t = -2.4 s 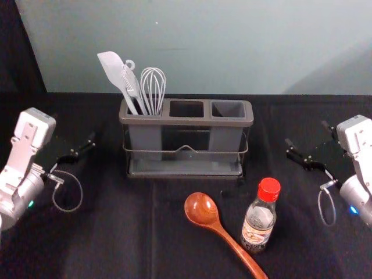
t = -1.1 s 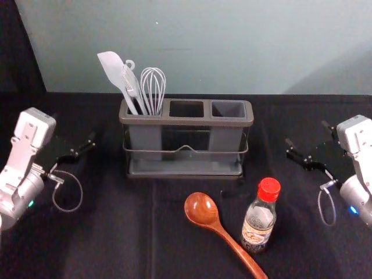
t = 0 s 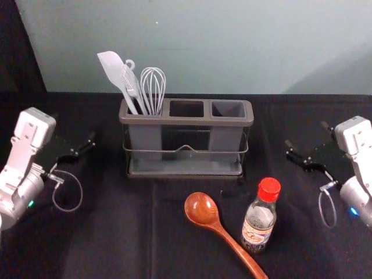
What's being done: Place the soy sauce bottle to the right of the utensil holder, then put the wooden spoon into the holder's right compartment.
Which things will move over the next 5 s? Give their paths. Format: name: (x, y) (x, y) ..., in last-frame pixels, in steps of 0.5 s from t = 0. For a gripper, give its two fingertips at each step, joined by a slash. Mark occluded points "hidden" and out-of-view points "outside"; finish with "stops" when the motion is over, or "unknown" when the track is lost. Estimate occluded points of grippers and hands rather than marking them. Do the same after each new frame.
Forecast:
soy sauce bottle with red cap: (259, 216) (259, 216) (259, 216) (259, 216) (259, 216) (259, 216) (259, 216) (259, 216) (265, 209) (281, 187) (303, 165)
robot's right gripper: (291, 144)/(324, 126) (292, 162)/(327, 140) (301, 181)/(337, 158) (300, 194)/(336, 170) (272, 209)/(308, 182) (248, 200)/(284, 175) (243, 198)/(280, 174) (247, 193)/(273, 176) (258, 184)/(273, 175) (277, 158)/(292, 150) (304, 137)/(318, 130)

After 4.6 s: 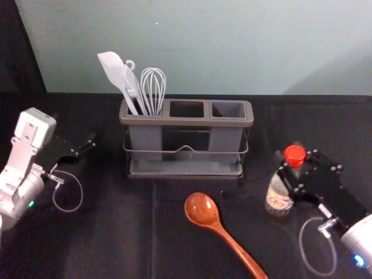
soy sauce bottle with red cap: (284, 182) (307, 161) (290, 140) (275, 134) (267, 133) (266, 135) stops
robot's right gripper: (280, 155)/(295, 147) (305, 133)/(319, 126) (291, 111)/(304, 104) (267, 104)/(279, 98) (266, 104)/(278, 99) (265, 109)/(277, 104) (265, 110)/(286, 101) (267, 104)/(303, 87) (241, 139)/(279, 120) (197, 183)/(232, 163) (189, 193)/(223, 173)

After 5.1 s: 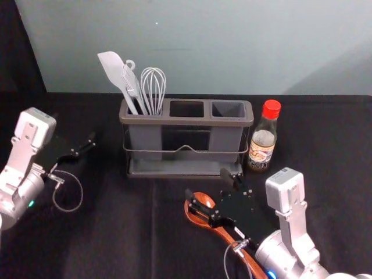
wooden spoon: (221, 231) (221, 231) (221, 231) (221, 231) (221, 231) (221, 231) (221, 231) (223, 230) (224, 230) (234, 212) (247, 190)
robot's right gripper: (189, 193)/(223, 172) (188, 196)/(221, 175) (191, 204)/(224, 186) (188, 210)/(220, 192) (185, 214)/(215, 194) (186, 220)/(215, 198) (186, 221)/(215, 199) (186, 219)/(214, 199) (189, 218)/(214, 201) (198, 212)/(224, 194) (207, 176)/(237, 156)

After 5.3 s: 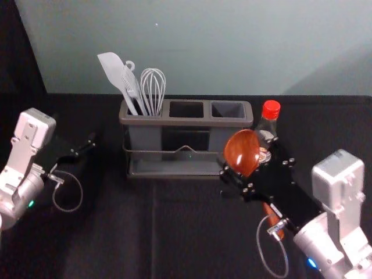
wooden spoon: (254, 177) (261, 176) (261, 161) (252, 127) (238, 65) (234, 47) (233, 45) (230, 58) (226, 82) (223, 102) (222, 107)
robot's right gripper: (222, 157)/(257, 135) (235, 153)/(272, 134) (235, 153)/(272, 133) (222, 104)/(261, 82) (210, 41)/(247, 19) (209, 22)/(246, 2) (214, 14)/outside (211, 32)/(244, 18) (207, 59)/(238, 46) (208, 77)/(237, 64) (208, 79)/(237, 66)

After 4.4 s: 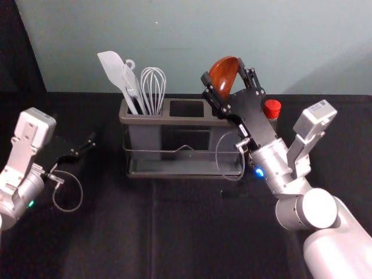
wooden spoon: (223, 101) (222, 106) (221, 109) stops
robot's right gripper: (207, 76)/(237, 63) (208, 79)/(237, 66) (202, 71)/(240, 52) (201, 45)/(244, 20) (243, 17)/outside (304, 38)/(354, 21) (310, 104)/(351, 91) (304, 125)/(342, 114) (296, 123)/(333, 110) stops

